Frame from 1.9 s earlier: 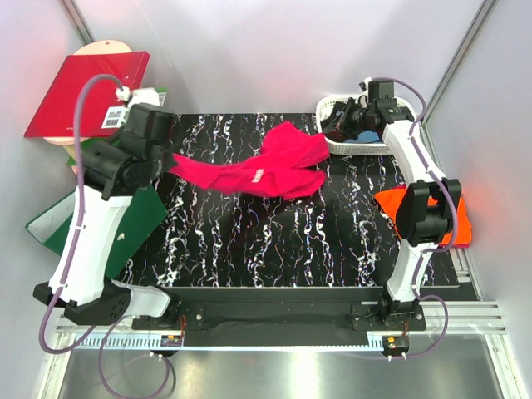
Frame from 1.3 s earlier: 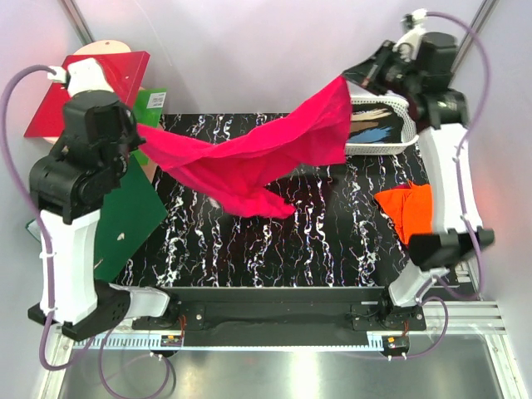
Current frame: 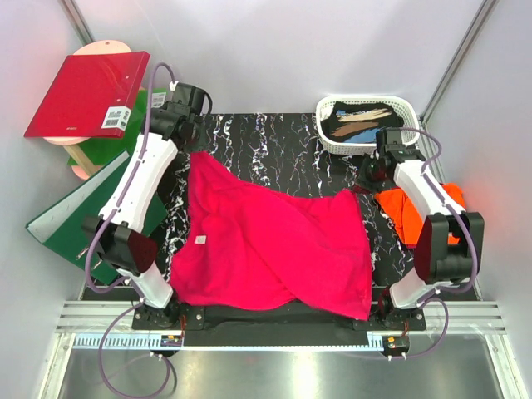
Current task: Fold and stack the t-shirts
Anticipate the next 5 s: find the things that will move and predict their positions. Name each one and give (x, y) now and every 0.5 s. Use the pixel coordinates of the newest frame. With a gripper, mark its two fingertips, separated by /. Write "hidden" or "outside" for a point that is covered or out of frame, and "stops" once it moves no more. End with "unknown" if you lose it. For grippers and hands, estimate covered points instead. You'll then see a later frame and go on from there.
robot's left gripper: (196, 148)/(196, 148) (191, 146)/(191, 146) (190, 150)/(190, 150) (189, 152)/(189, 152) (190, 157)/(190, 157) (190, 158)/(190, 158) (190, 158)/(190, 158) (190, 160)/(190, 160) (190, 160)/(190, 160) (189, 164)/(189, 164) (189, 165)/(189, 165)
robot's right gripper: (353, 190)/(353, 190) (340, 178)/(363, 189) (337, 194)/(356, 203) (341, 204)/(360, 213) (348, 185)/(366, 199) (347, 204)/(355, 213) (347, 203)/(354, 212) (349, 202)/(349, 202) (350, 192)/(360, 203) (347, 192)/(355, 202) (347, 190)/(356, 200)

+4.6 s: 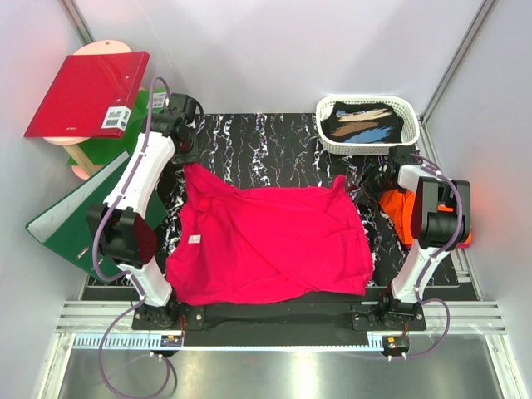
pink-red t-shirt: (265, 238) (265, 238) (265, 238) (265, 238) (266, 237) (269, 235) (273, 232) (257, 197) (245, 163) (258, 213) (269, 237)
robot's left gripper: (189, 164)/(189, 164) (189, 165)/(189, 165) (189, 167)/(189, 167) (188, 169)/(189, 169) (188, 169)/(188, 169) (187, 169)/(188, 169) (186, 171)/(186, 171) (160, 137)/(161, 137) (91, 133)/(91, 133) (47, 169)/(47, 169) (200, 125)/(200, 124)
robot's right gripper: (347, 191)/(355, 201) (348, 188)/(356, 198) (345, 191)/(353, 201) (343, 190)/(349, 197) (343, 195)/(343, 195) (360, 182)/(360, 182) (368, 179)/(368, 179) (376, 149)/(376, 149) (411, 113)/(411, 113) (435, 159)/(435, 159) (380, 179)/(380, 179)

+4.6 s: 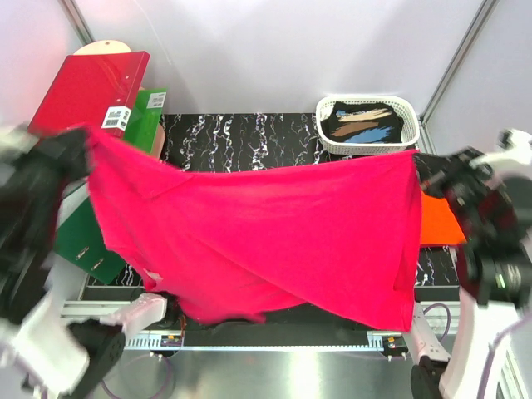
pink-red t-shirt: (262, 234) (273, 239) (271, 219) (269, 216) (269, 216) (269, 217) (274, 218) (276, 222) stops
robot's left gripper: (88, 123)/(88, 123) (211, 154)/(211, 153) (198, 139)/(199, 138) (194, 148)/(194, 148) (194, 152)/(194, 152) (191, 152)/(192, 152) (186, 180)/(186, 180) (188, 224)/(189, 223) (180, 209)/(205, 196) (197, 214)/(224, 207) (207, 211)/(207, 211)
robot's right gripper: (418, 152)/(418, 152) (373, 183)/(373, 183) (365, 156)/(365, 156) (353, 169)/(371, 182) (353, 165)/(369, 178) (358, 167)/(358, 167) (362, 150)/(362, 151) (359, 158)/(359, 158) (352, 154)/(362, 162) stops

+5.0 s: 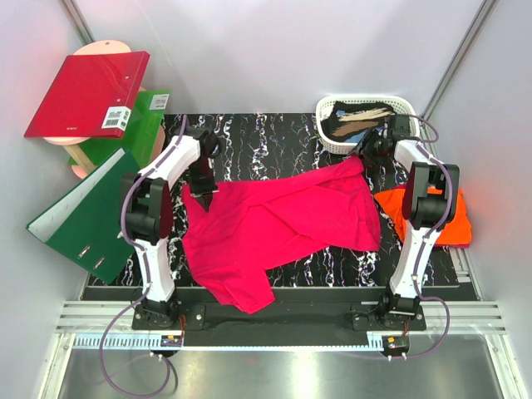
robot's left gripper: (207, 211)/(207, 211) (209, 214)/(209, 214) (210, 216)/(210, 216) (211, 214)/(211, 214) (212, 213)/(212, 213) (207, 218)/(220, 217) (212, 219)/(212, 219) (212, 212)/(212, 212) (211, 212)/(211, 212) (212, 209)/(215, 209) (211, 210)/(221, 211)
robot's right gripper: (349, 155)/(359, 163) (352, 160)/(352, 160) (345, 143)/(345, 143) (351, 169)/(351, 169) (345, 194)/(367, 205) (349, 187)/(369, 197) (350, 198)/(350, 198) (361, 188)/(361, 188) (369, 164)/(370, 164) (367, 167)/(386, 175) (365, 191)/(377, 202)

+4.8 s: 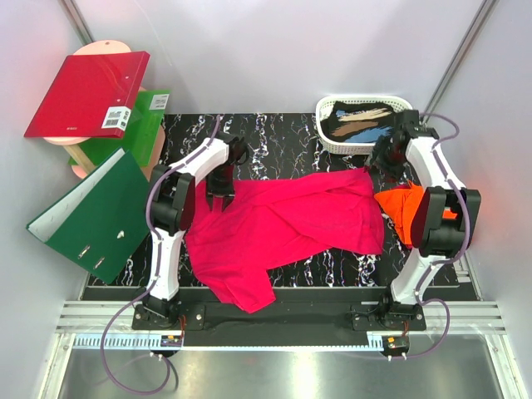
robot's left gripper: (211, 209)/(221, 210) (209, 214)/(220, 215) (209, 215)/(219, 216) (210, 213)/(221, 214) (205, 205)/(230, 206) (222, 196)/(222, 196) (222, 205)/(222, 205) (214, 183)/(214, 183) (207, 179)/(207, 179) (217, 185)/(245, 186) (227, 197)/(227, 197)
robot's right gripper: (366, 172)/(382, 181) (362, 187)/(372, 199) (366, 188)/(366, 188) (373, 175)/(373, 175) (363, 202)/(374, 213) (369, 177)/(369, 177) (349, 191)/(349, 191) (350, 185)/(350, 185) (351, 182)/(351, 182) (339, 181)/(356, 196) (347, 181)/(347, 181)

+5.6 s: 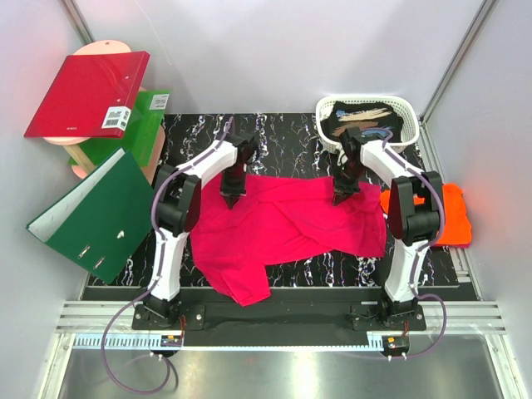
pink-red t-shirt: (275, 224) (276, 217) (278, 209) (275, 206) (273, 204) (272, 203) (270, 203) (267, 202) (265, 201) (262, 200) (260, 200)
robot's left gripper: (231, 207)/(231, 207) (235, 207)/(235, 207) (232, 194)/(232, 194) (225, 182)/(225, 182) (234, 211)/(234, 211) (209, 231)/(233, 233) (211, 244)/(233, 248) (216, 253)/(216, 253) (209, 257)/(209, 257) (205, 256)/(205, 256) (202, 255)/(202, 255)
robot's right gripper: (334, 205)/(334, 205) (337, 206)/(337, 206) (338, 192)/(338, 192) (334, 173)/(334, 173) (342, 197)/(342, 197) (353, 206)/(368, 210) (355, 211)/(369, 217) (356, 214)/(356, 214) (361, 201)/(361, 201) (369, 190)/(369, 190) (374, 181)/(387, 188)

